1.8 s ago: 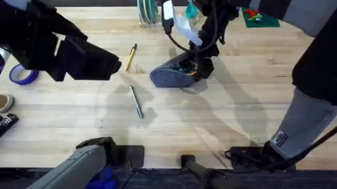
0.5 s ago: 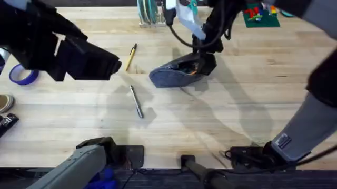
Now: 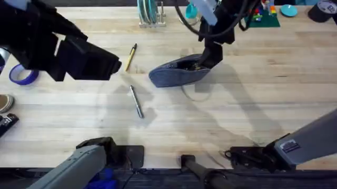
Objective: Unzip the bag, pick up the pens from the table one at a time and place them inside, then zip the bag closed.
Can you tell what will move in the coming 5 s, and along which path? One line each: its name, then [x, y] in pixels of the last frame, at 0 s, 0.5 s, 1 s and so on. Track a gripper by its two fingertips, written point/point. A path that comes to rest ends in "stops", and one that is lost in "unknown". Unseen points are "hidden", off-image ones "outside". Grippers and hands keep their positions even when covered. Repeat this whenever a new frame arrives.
robot's left gripper: [87, 38]/[118, 60] [88, 37]/[118, 59] [86, 31]/[118, 52] [61, 31]/[102, 39] [73, 25]/[106, 28] [95, 31]/[121, 35] [108, 38]/[130, 42] [116, 46]/[136, 50] [124, 53]/[142, 57] [124, 56]/[140, 59] [129, 58]/[136, 59]
robot's right gripper: [197, 64]/[198, 41] [204, 52]/[216, 28] [217, 49]/[238, 27] [224, 56]/[248, 35] [224, 56]/[249, 35] stops

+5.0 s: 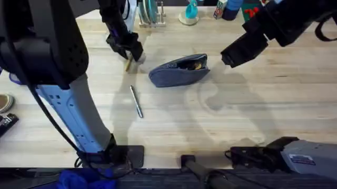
yellow pen: [131, 57] [134, 58] [134, 58] [128, 43] [121, 31] [129, 34] [153, 36] [177, 37] [186, 39] [193, 48] [194, 48]
robot's left gripper: [129, 58]/[136, 59] [134, 58]/[134, 58] [134, 58]/[134, 58] [128, 43]/[128, 43] [120, 34]/[121, 34] [124, 34]/[124, 34] [154, 39]/[154, 39] [173, 39]/[173, 39] [183, 40]/[183, 40] [189, 49]/[189, 49] [191, 50]/[191, 50]

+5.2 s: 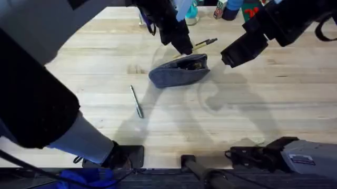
yellow pen: [195, 48] [195, 56] [195, 61] [191, 62] [191, 66] [192, 69] stops
robot's left gripper: [192, 49]/[192, 49] [192, 56]/[193, 56] [194, 62]/[194, 62] [190, 61]/[190, 61] [189, 64]/[189, 64] [185, 56]/[193, 73] [185, 54]/[194, 71] [184, 35]/[197, 54] [173, 30]/[189, 46] [161, 24]/[180, 40] [140, 37]/[163, 53]

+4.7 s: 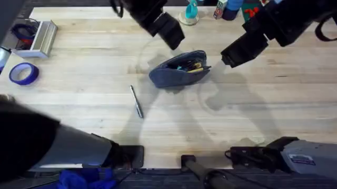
silver pen: [136, 102] [136, 102] [136, 102] [136, 102] [136, 102] [136, 102] [136, 102] [136, 102] [135, 102] [128, 97] [121, 76]
robot's left gripper: [154, 27]/[174, 44] [128, 49]/[154, 61] [113, 75]/[143, 75] [111, 96]/[138, 86] [116, 104]/[140, 94] [118, 106]/[141, 97] [120, 105]/[143, 98] [125, 104]/[140, 99] [134, 101]/[134, 101] [128, 100]/[128, 100] [120, 73]/[120, 73]

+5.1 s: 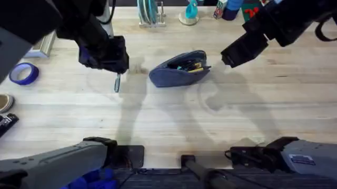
silver pen: [119, 71] [135, 59] [151, 47] [167, 47] [184, 48] [191, 53] [190, 56] [185, 61] [184, 62] stops
robot's left gripper: [119, 70]/[119, 70] [124, 57]/[124, 57] [150, 47]/[150, 47] [175, 36]/[175, 36] [189, 42]/[189, 42] [191, 53]/[191, 53] [190, 56]/[190, 56] [188, 58]/[190, 64] [185, 52]/[194, 71] [184, 40]/[196, 59] [179, 26]/[197, 46]
robot's right gripper: [225, 58]/[250, 37] [225, 58]/[250, 37] [225, 58]/[250, 37] [225, 58]/[250, 37] [225, 58]/[250, 37] [225, 58]/[250, 37] [225, 58]/[250, 37] [225, 58]/[250, 37] [225, 58]/[250, 37] [225, 58]/[250, 37] [234, 73]/[257, 52]

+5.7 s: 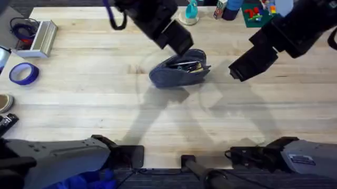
robot's left gripper: [154, 24]/[179, 46] [135, 31]/[160, 47] [130, 42]/[154, 57] [121, 62]/[143, 73] [114, 57]/[134, 66] [102, 60]/[123, 71] [111, 55]/[125, 75] [127, 63]/[130, 84] [124, 63]/[126, 84] stops
robot's right gripper: [234, 73]/[257, 52] [227, 61]/[254, 45] [212, 53]/[240, 43] [185, 52]/[208, 49] [171, 53]/[193, 50] [170, 54]/[192, 52] [170, 54]/[192, 52] [169, 52]/[191, 50] [169, 52]/[191, 50] [166, 59]/[187, 58] [162, 62]/[182, 62]

